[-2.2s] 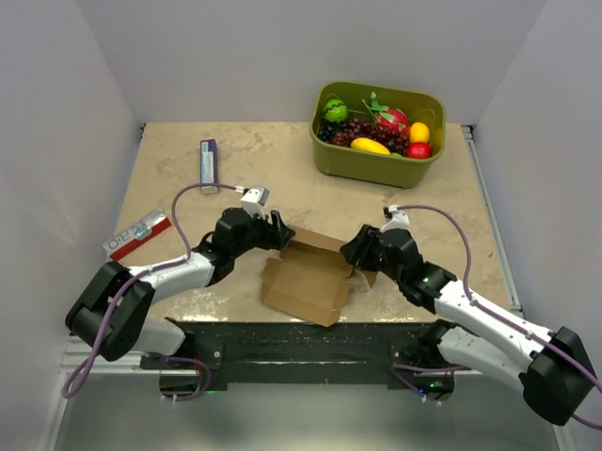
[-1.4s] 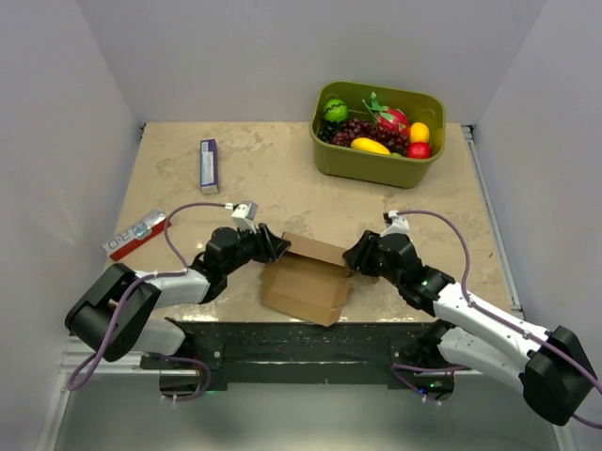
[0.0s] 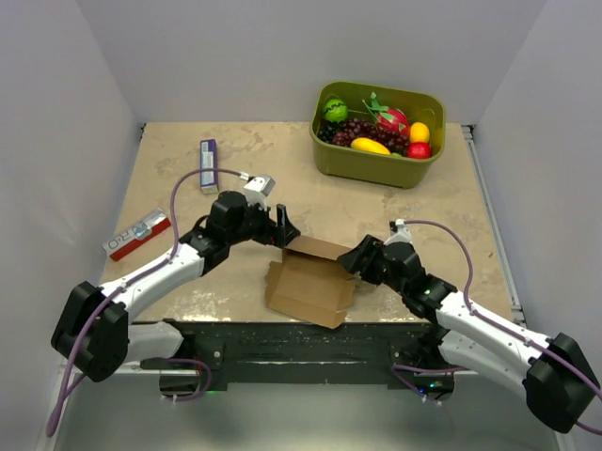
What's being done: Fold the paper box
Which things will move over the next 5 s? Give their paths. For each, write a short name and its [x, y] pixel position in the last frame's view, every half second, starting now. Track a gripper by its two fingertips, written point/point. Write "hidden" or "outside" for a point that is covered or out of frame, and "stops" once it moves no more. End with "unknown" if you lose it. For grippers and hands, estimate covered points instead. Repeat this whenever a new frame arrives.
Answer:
robot's left gripper: [276, 224]/[299, 232] [275, 222]/[298, 231] [267, 237]/[289, 246] [274, 240]/[288, 246] stops
robot's right gripper: [338, 258]/[354, 265] [337, 255]/[351, 262] [334, 254]/[349, 261] [331, 252]/[344, 258] [328, 246]/[335, 250] [333, 247]/[335, 248] [335, 245]/[345, 251] [348, 263]/[355, 265] [348, 263]/[354, 264] [341, 258]/[346, 259] [333, 261]/[338, 261]

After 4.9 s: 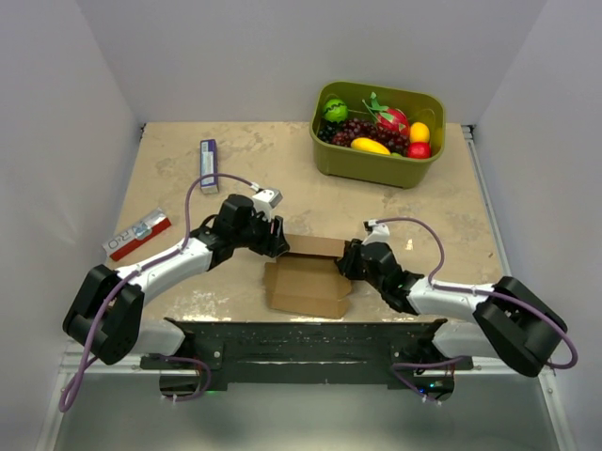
robot's right gripper: [334, 260]/[339, 260] [329, 262]/[343, 263] [339, 260]/[363, 261] [342, 266]/[351, 266] [337, 288]/[342, 288] [334, 280]/[346, 281] [345, 255]/[369, 256] [357, 261]/[375, 261] [358, 265]/[361, 265] [351, 266]/[351, 266] [352, 260]/[353, 260]

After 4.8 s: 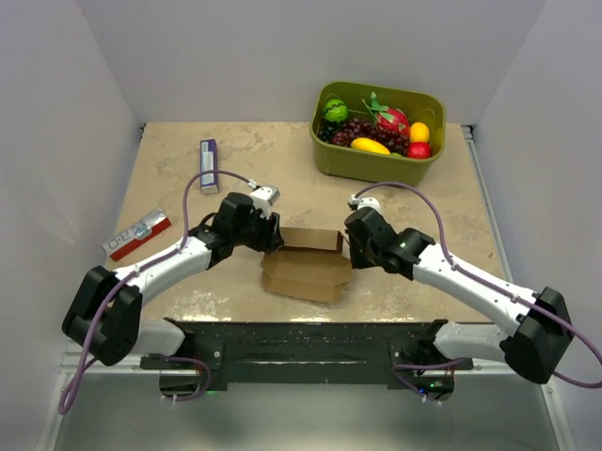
robot's right gripper: [353, 257]/[354, 257] [351, 266]/[352, 266] [346, 273]/[364, 267] [356, 272]/[358, 272] [350, 272]/[351, 271] [339, 268]/[345, 267] [339, 283]/[340, 282] [340, 283]/[344, 282] [341, 267]/[361, 266] [350, 267]/[371, 264] [352, 261]/[352, 261]

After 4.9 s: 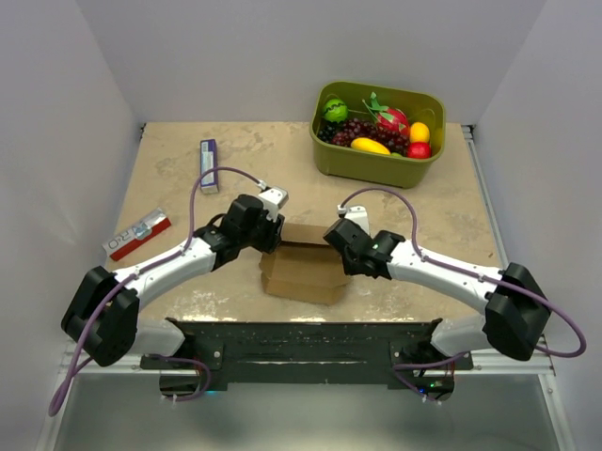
brown cardboard box: [304, 263] [299, 265] [292, 267] [288, 267] [286, 265] [286, 265] [286, 267] [284, 272] [283, 273] [285, 274] [290, 277]
robot's left gripper: [271, 234]/[280, 240] [269, 234]/[279, 240] [252, 208]/[275, 219] [301, 268]/[312, 275] [320, 281]/[328, 287] [322, 291]/[328, 296] [327, 294]/[332, 297] [328, 295]/[333, 299] [320, 289]/[335, 300] [300, 272]/[320, 287] [258, 216]/[285, 228]
robot's right gripper: [354, 263]/[354, 263] [347, 269]/[347, 269] [342, 270]/[343, 270] [340, 269]/[341, 269] [340, 269]/[340, 269] [340, 269]/[340, 269] [338, 270]/[338, 270] [331, 274]/[331, 274] [333, 274]/[333, 273] [334, 273]/[335, 273] [339, 273]/[339, 273]

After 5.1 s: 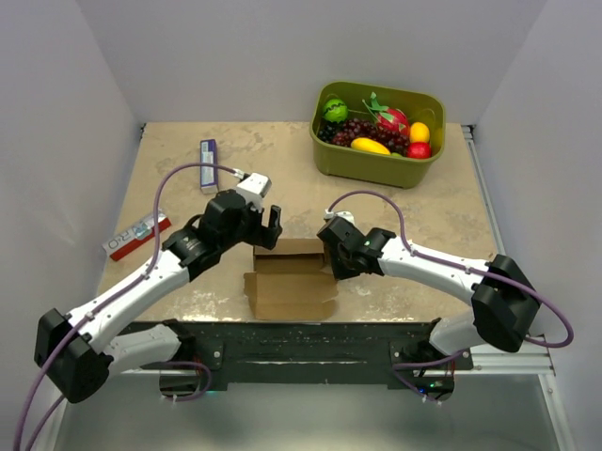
robot's left gripper: [253, 218]/[281, 229] [245, 238]/[270, 247] [250, 245]/[266, 250] [254, 246]/[266, 250] stops
robot's right gripper: [340, 273]/[340, 273] [340, 272]/[341, 272] [340, 272]/[340, 271] [335, 273]/[335, 273] [315, 272]/[329, 270] [332, 250]/[361, 248] [335, 263]/[362, 259] [328, 268]/[352, 262] [322, 265]/[344, 255] [316, 262]/[334, 252] [318, 259]/[330, 254]

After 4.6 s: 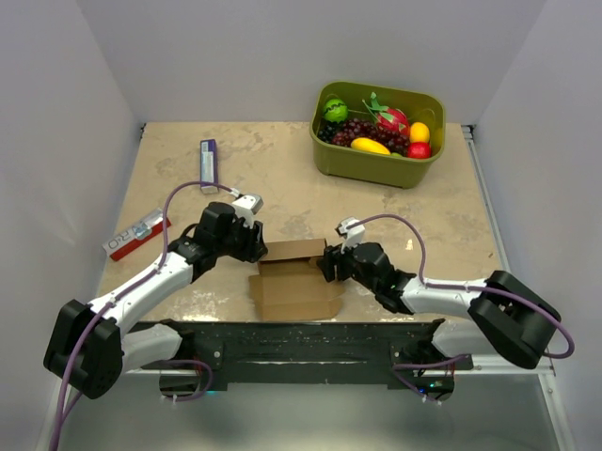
robot's left gripper: [256, 246]/[267, 250] [257, 246]/[267, 250] [258, 247]/[268, 251] [259, 246]/[268, 250] [259, 246]/[268, 250] [258, 246]/[267, 250] [260, 246]/[268, 250] [262, 246]/[269, 249] [262, 245]/[269, 249] [255, 242]/[267, 247] [248, 225]/[269, 237]
robot's right gripper: [317, 262]/[333, 253] [316, 260]/[329, 254] [322, 258]/[332, 256] [320, 257]/[337, 253] [314, 253]/[331, 247] [316, 248]/[325, 245] [322, 245]/[328, 244] [326, 241]/[330, 241] [324, 241]/[332, 241] [330, 247]/[356, 247] [330, 262]/[359, 262]

